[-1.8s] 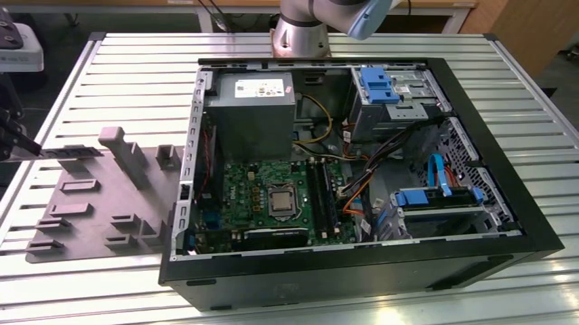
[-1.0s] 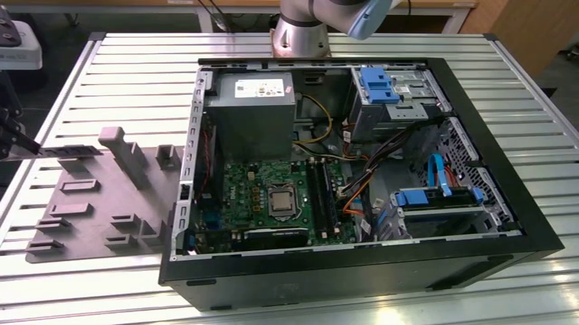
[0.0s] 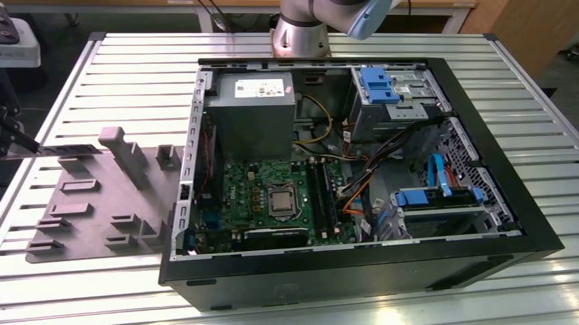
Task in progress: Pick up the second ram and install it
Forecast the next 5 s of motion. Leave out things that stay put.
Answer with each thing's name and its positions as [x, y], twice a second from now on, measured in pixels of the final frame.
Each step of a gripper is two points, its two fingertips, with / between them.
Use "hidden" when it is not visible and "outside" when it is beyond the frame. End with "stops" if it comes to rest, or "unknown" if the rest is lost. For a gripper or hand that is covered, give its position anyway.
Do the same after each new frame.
gripper: [30, 154]/[29, 155] [29, 153]/[28, 155] [28, 152]/[28, 154] [27, 151]/[27, 153] [26, 150]/[26, 152] [25, 150]/[25, 151] [25, 149]/[24, 150] [24, 148]/[24, 149] [23, 147]/[23, 148] stops

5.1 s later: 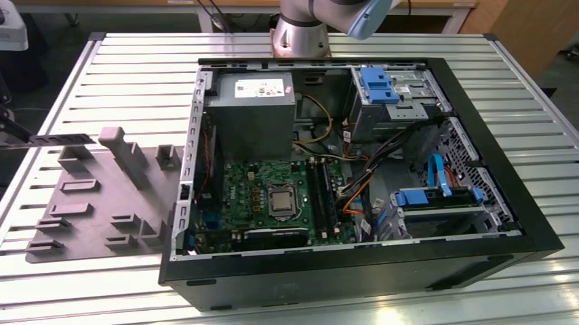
RAM stick: [40, 142] [39, 140] [37, 138] [36, 136] [36, 135] [35, 133] [33, 131] [32, 130] [31, 129] stops
gripper: [20, 144]/[20, 145] [19, 142]/[19, 143] [17, 140]/[17, 142] [16, 139]/[16, 140] [14, 137]/[14, 138] [13, 135]/[12, 137] [11, 134]/[11, 135] [10, 132]/[10, 134] [9, 131]/[9, 133] stops

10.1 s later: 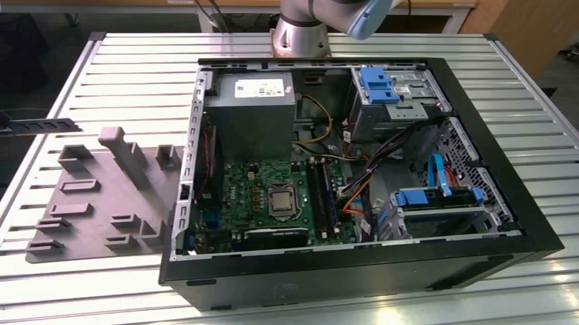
RAM stick: [24, 127] [26, 127] [28, 127] [31, 127] [34, 127] [36, 127] [39, 127] [42, 127] [45, 127] [48, 127] [50, 127]
gripper: outside [1, 130]/[1, 132] [4, 130]/[3, 132] [6, 130]/[6, 132] [9, 130]/[8, 131] [11, 130]/[11, 131] [14, 130]/[14, 131] [18, 130]/[17, 131] [21, 130]/[20, 131] [24, 130]/[23, 131] [27, 129]/[26, 131]

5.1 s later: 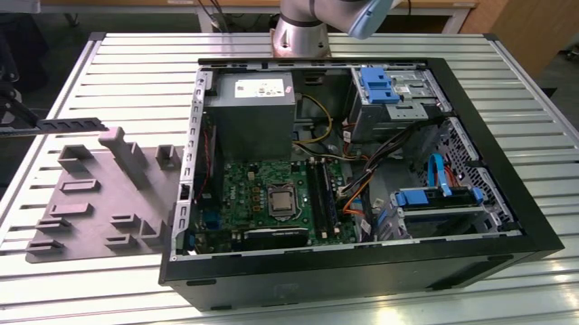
RAM stick: [51, 126] [53, 126] [56, 126] [59, 126] [61, 126] [64, 126] [67, 126] [69, 126] [71, 126] [74, 126] [76, 126]
gripper: [27, 129]/[27, 131] [30, 129]/[30, 131] [33, 129]/[33, 131] [36, 129]/[36, 130] [39, 129]/[39, 130] [42, 129]/[42, 130] [45, 129]/[45, 130] [47, 129]/[47, 130] [50, 129]/[50, 130] [53, 128]/[52, 130] [55, 128]/[55, 130]

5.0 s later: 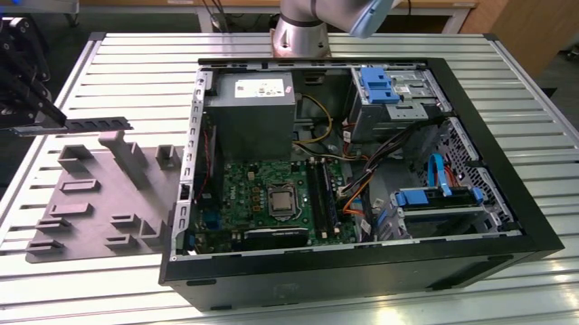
RAM stick: [76, 126] [78, 126] [80, 125] [83, 125] [86, 125] [90, 125] [93, 125] [97, 125] [101, 125] [106, 125] [110, 125]
gripper: [55, 128]/[55, 130] [57, 128]/[57, 130] [60, 128]/[60, 130] [63, 128]/[63, 129] [67, 128]/[67, 129] [71, 128]/[70, 129] [75, 128]/[74, 129] [79, 127]/[78, 129] [84, 127]/[83, 129] [89, 127]/[88, 128] [93, 127]/[93, 128]

